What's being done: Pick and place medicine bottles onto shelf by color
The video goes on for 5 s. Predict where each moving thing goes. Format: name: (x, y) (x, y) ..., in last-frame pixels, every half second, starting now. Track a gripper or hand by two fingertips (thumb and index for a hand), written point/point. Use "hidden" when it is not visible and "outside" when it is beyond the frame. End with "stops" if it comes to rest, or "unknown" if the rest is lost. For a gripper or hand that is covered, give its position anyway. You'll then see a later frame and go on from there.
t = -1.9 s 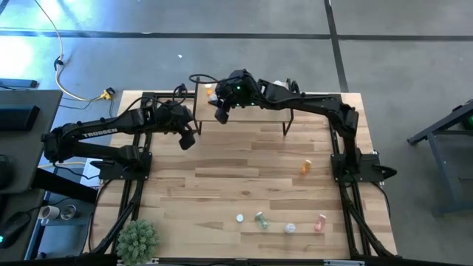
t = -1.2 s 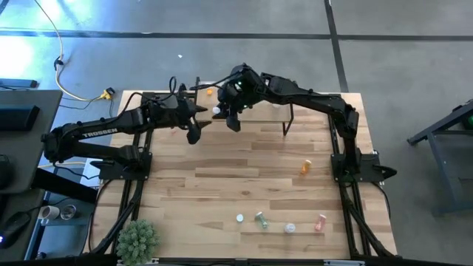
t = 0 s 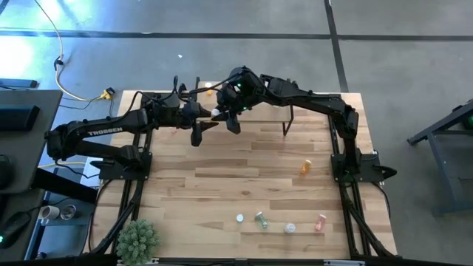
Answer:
orange bottle with white cap: (216, 116) (216, 116) (215, 115) (212, 107) (206, 97) (200, 95) (197, 98) stops
robot's left gripper: (217, 116)/(218, 123) (217, 117)/(218, 122) (217, 116)/(218, 121) (214, 108)/(215, 112) (207, 97)/(210, 101) (200, 96)/(203, 100) (200, 99)/(203, 102) (203, 100)/(205, 104) stops
robot's right gripper: (212, 120)/(212, 116) (213, 120)/(212, 116) (214, 120)/(214, 113) (220, 113)/(221, 104) (223, 101)/(225, 93) (222, 82)/(225, 73) (216, 83)/(217, 73) (206, 95)/(206, 84) (197, 98)/(198, 88) (195, 99)/(196, 90) (194, 104)/(195, 95)

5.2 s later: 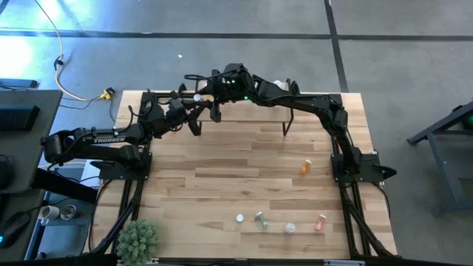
orange bottle with white cap: (198, 101) (198, 101) (199, 99) (206, 89) (213, 82) (211, 91) (208, 100) (208, 101) (207, 100) (209, 103) (208, 104)
robot's left gripper: (204, 100)/(206, 104) (204, 100)/(206, 104) (202, 99)/(207, 105) (201, 98)/(207, 106) (190, 92)/(198, 99) (186, 91)/(194, 98) stops
robot's right gripper: (194, 103)/(195, 95) (195, 103)/(195, 96) (195, 100)/(196, 94) (202, 90)/(203, 84) (213, 80)/(213, 74) (207, 94)/(208, 89) (204, 99)/(206, 93) (204, 102)/(205, 96) (203, 99)/(205, 93) (205, 102)/(207, 97) (204, 104)/(206, 99)

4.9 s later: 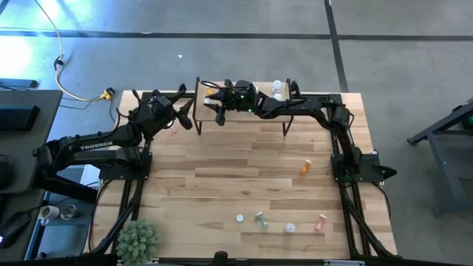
robot's right gripper: (204, 104)/(206, 98) (204, 105)/(206, 99) (204, 104)/(206, 99) (204, 104)/(206, 99) (204, 105)/(206, 98) (204, 105)/(207, 98) (204, 102)/(207, 96) (205, 100)/(208, 93) (219, 83)/(222, 76) (246, 46)/(250, 38) (264, 33)/(268, 25)

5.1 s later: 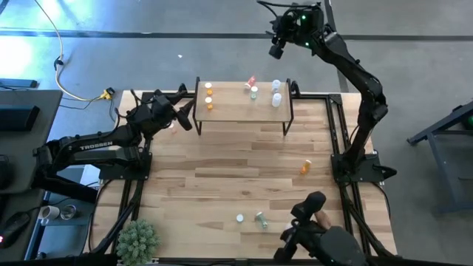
pink bottle with white cap: (251, 83) (251, 83) (251, 83) (251, 83) (251, 83) (251, 83) (249, 84) (247, 86) (244, 89) stops
operator's hand: (307, 225)/(316, 212) (316, 228)/(326, 216) (310, 223)/(319, 210) (291, 222)/(299, 208) (276, 233)/(285, 218) (276, 236)/(283, 220) (276, 239)/(281, 224) (274, 247)/(277, 231) (274, 249)/(276, 234) (272, 250)/(276, 235) (262, 255)/(269, 241)
robot's right gripper: (265, 32)/(269, 24) (269, 21)/(274, 14) (268, 22)/(273, 14) (255, 39)/(259, 32) (251, 50)/(255, 46) (254, 64)/(258, 61) (255, 72)/(259, 69) (253, 78)/(257, 74) (249, 84)/(252, 79) (250, 74)/(252, 69) (238, 77)/(240, 70)

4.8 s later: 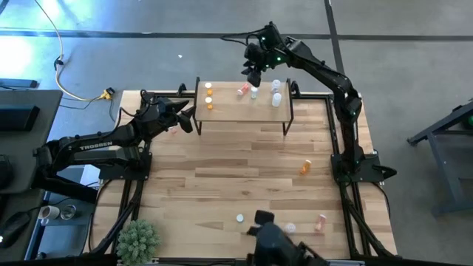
operator's hand: (265, 256)/(272, 240) (259, 257)/(265, 244) (257, 265)/(261, 255) (262, 263)/(267, 255) (274, 253)/(282, 241) (272, 250)/(278, 236) (270, 250)/(274, 235) (267, 253)/(270, 237) (266, 255)/(269, 240) (265, 258)/(267, 243) (262, 261)/(263, 246)
robot's left gripper: (189, 102)/(196, 106) (191, 97)/(197, 103) (184, 91)/(191, 99) (181, 79)/(188, 89) (195, 61)/(202, 71) (201, 72)/(207, 81) (190, 74)/(196, 83) (179, 72)/(186, 82) stops
robot's right gripper: (241, 73)/(243, 67) (237, 82)/(237, 74) (229, 73)/(230, 65) (230, 69)/(232, 60) (241, 49)/(246, 42) (249, 52)/(254, 47) (250, 66)/(254, 62) (248, 77)/(252, 73) (249, 82)/(253, 77) (246, 85)/(249, 80) (245, 86)/(248, 82)

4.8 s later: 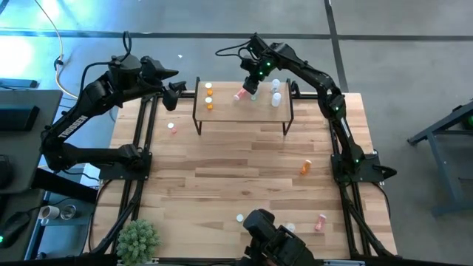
pink bottle with white cap: (240, 94) (240, 94) (239, 95) hidden hidden hidden (237, 98) (237, 98) hidden (230, 75) (219, 69)
operator's hand: (265, 261)/(265, 246) (259, 261)/(259, 246) (254, 261)/(252, 245) (252, 260)/(250, 245) (251, 259)/(249, 244) (250, 257)/(249, 243) (248, 257)/(247, 243) (247, 258)/(247, 244) (246, 258)/(247, 244) (246, 260)/(249, 248) outside
robot's right gripper: (245, 87)/(247, 83) (245, 82)/(248, 77) (236, 93)/(235, 86) (236, 97)/(234, 90) (237, 99)/(235, 92) (238, 99)/(236, 92) (237, 100)/(235, 93) (238, 101)/(235, 96) (234, 97)/(233, 93) (227, 80)/(228, 75) (214, 70)/(216, 65)

